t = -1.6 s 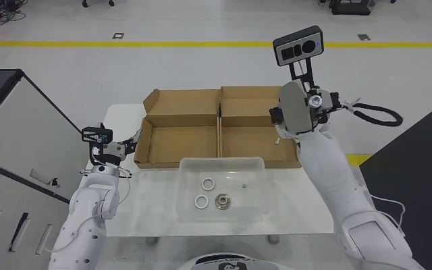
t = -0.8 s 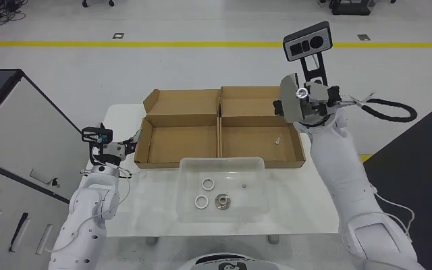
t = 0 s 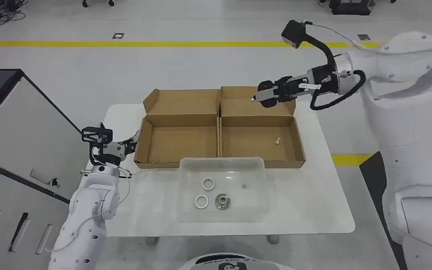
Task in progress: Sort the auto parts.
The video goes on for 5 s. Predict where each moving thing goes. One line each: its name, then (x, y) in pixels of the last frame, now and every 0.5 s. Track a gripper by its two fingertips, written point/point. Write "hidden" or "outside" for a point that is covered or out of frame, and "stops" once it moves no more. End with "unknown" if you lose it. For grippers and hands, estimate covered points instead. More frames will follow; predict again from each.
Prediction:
short silver bolt: (254, 99) (257, 108) (261, 116) (259, 129) hidden hidden (266, 148) (266, 148) hidden hidden hidden
robot's right gripper: (255, 100)/(255, 100) (259, 114)/(259, 114) (263, 120)/(264, 120) (264, 134)/(264, 134) (267, 141)/(267, 141) (267, 148)/(268, 148) (254, 145)/(280, 134) (245, 138)/(272, 123) (246, 177)/(261, 145) (245, 191)/(258, 155) (247, 210)/(250, 167)

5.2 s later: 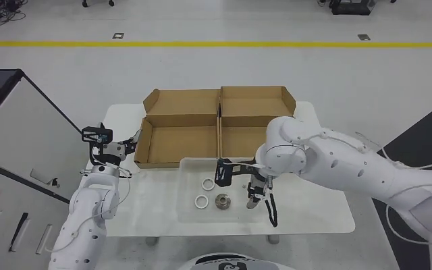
robot's right gripper: (250, 211)/(253, 168) (243, 206)/(247, 173) (244, 196)/(248, 180) (244, 194)/(249, 180) (241, 193)/(249, 178) (241, 191)/(249, 178) (242, 188)/(248, 179) (242, 188)/(247, 180) (243, 186)/(246, 181) (244, 187)/(247, 182) (244, 184)/(245, 184)

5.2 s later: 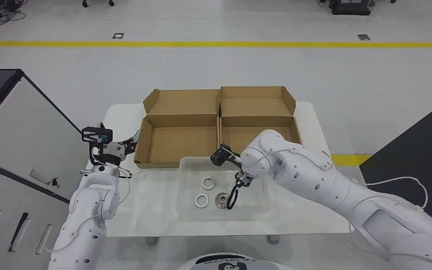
short silver bolt: hidden hidden (246, 168) (249, 157) (252, 145) (258, 139) (263, 133) (268, 128) (300, 110) (333, 92) (283, 110)
robot's right gripper: (241, 184)/(241, 184) (241, 187)/(242, 186) (249, 169)/(249, 169) (240, 159)/(240, 159) (250, 147)/(250, 147) (254, 144)/(254, 144) (305, 133)/(304, 133) (264, 131)/(263, 131) (285, 128)/(284, 128) (345, 92)/(344, 93) (267, 118)/(266, 118)

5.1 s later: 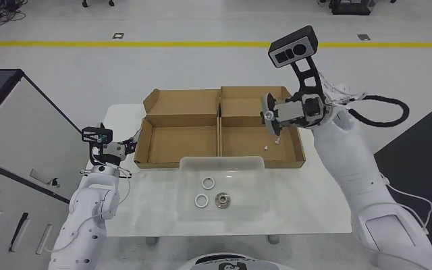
short silver bolt: (269, 115) (330, 88) (292, 100) (290, 99) (278, 95) (272, 84) hidden hidden hidden hidden hidden
robot's right gripper: (265, 119)/(264, 120) (320, 95)/(319, 95) (286, 105)/(285, 106) (286, 105)/(285, 106) (281, 98)/(280, 98) (270, 86)/(270, 86) (272, 102)/(273, 102) (271, 116)/(272, 116) (269, 126)/(270, 126) (265, 138)/(265, 138) (267, 144)/(268, 144)

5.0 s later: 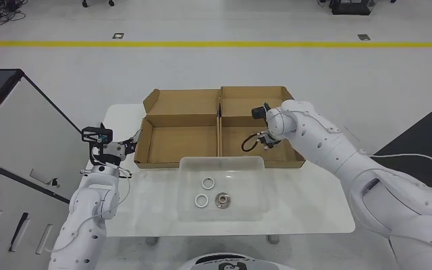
robot's left gripper: (99, 125)/(142, 131) (99, 125)/(142, 131) (99, 125)/(142, 131) (99, 125)/(142, 131) (99, 125)/(142, 131) (99, 125)/(142, 131) (99, 125)/(142, 131) (99, 125)/(142, 131) (126, 114)/(166, 135) (168, 115)/(193, 154) (195, 131)/(212, 171)
robot's right gripper: (267, 144)/(268, 144) (266, 145)/(272, 144) (252, 140)/(279, 134) (237, 131)/(264, 130) (264, 131)/(274, 139) (293, 141)/(291, 151) stops

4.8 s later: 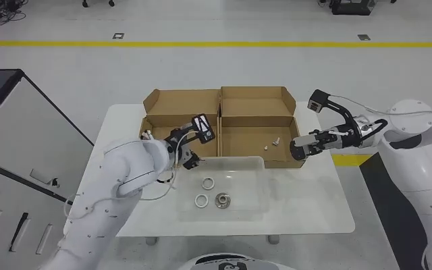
robot's left gripper: (186, 124)/(206, 165) (209, 145)/(221, 188) (215, 164)/(223, 206) (218, 164)/(225, 205) (218, 164)/(225, 205) (217, 167)/(225, 207) (221, 169)/(227, 207) (223, 176)/(226, 206) (220, 183)/(222, 205) (224, 187)/(224, 207) (223, 189)/(224, 208)

